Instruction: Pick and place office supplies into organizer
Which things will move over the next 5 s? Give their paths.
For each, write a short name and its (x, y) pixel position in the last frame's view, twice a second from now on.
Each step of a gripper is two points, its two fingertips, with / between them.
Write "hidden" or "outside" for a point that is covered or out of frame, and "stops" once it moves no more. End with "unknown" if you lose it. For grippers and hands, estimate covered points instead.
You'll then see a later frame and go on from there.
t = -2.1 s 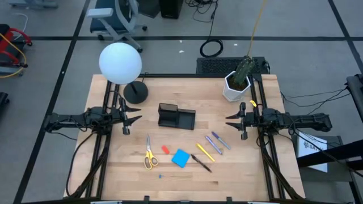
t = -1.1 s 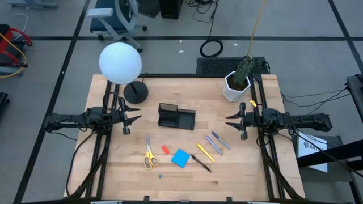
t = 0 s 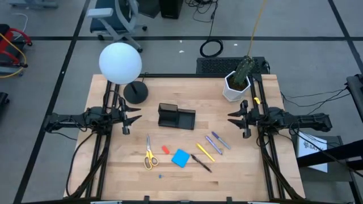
robot's right gripper: (228, 119)/(227, 115) (229, 119)/(228, 114) (228, 119)/(228, 115) (226, 113)/(227, 109) (221, 113)/(222, 110) (223, 115)/(226, 112) (221, 122)/(223, 120) (220, 131)/(222, 128) (219, 133)/(222, 130) (220, 138)/(222, 135) (218, 140)/(220, 137)

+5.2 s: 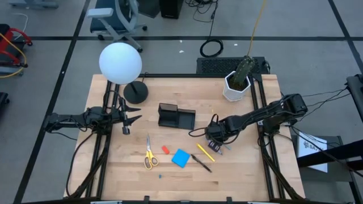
gray pen with blue cap: (221, 140) (221, 140) (221, 140) (221, 140) (222, 140) (218, 138) (207, 136) (196, 134) (188, 126) (182, 117) (179, 111)
robot's right gripper: (217, 140)/(219, 138) (217, 140)/(219, 137) (218, 140)/(220, 137) (219, 139)/(219, 138) (218, 139)/(219, 138) (215, 134)/(215, 133) (205, 136)/(205, 135) (193, 135)/(193, 134) (183, 124)/(183, 123) (178, 116)/(178, 114) (177, 107)/(177, 105)

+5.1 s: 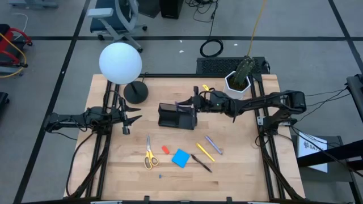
gray pen with blue cap: (178, 110) (174, 107) (173, 107) (173, 107) (173, 107) (173, 107) (173, 107) (169, 111) stops
robot's right gripper: (177, 106)/(177, 104) (172, 103)/(172, 101) (171, 103)/(172, 101) (171, 103)/(172, 101) (171, 103)/(172, 101) (171, 104)/(172, 101) (171, 104)/(172, 101) (171, 105)/(172, 100) (171, 106)/(172, 100) (174, 106)/(175, 100) (182, 107)/(184, 101)

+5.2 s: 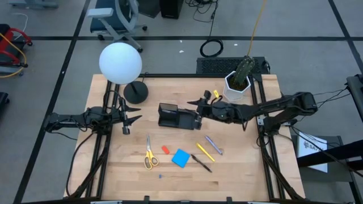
robot's right gripper: (185, 108)/(187, 103) (191, 111)/(193, 106) (196, 114)/(198, 109) (205, 122)/(208, 118) (208, 136)/(211, 132) (215, 144)/(219, 140) (212, 146)/(215, 143) (213, 145)/(217, 141) (215, 146)/(219, 142) (208, 141)/(212, 138) (206, 140)/(209, 136)

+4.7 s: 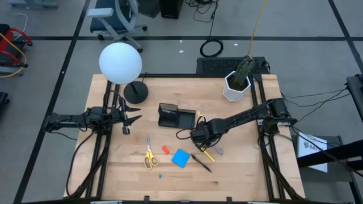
purple pen: (214, 145) (215, 146) (215, 146) (215, 146) (215, 146) (215, 144) (209, 144) hidden hidden (161, 136) (161, 136)
robot's right gripper: (207, 140)/(211, 136) (206, 140)/(210, 137) (209, 142)/(212, 139) (210, 142)/(211, 140) (210, 141)/(211, 140) (207, 138)/(207, 138) (200, 139)/(201, 138) (188, 141)/(189, 140) (174, 135)/(174, 134) (169, 126)/(169, 126) (170, 133)/(170, 133)

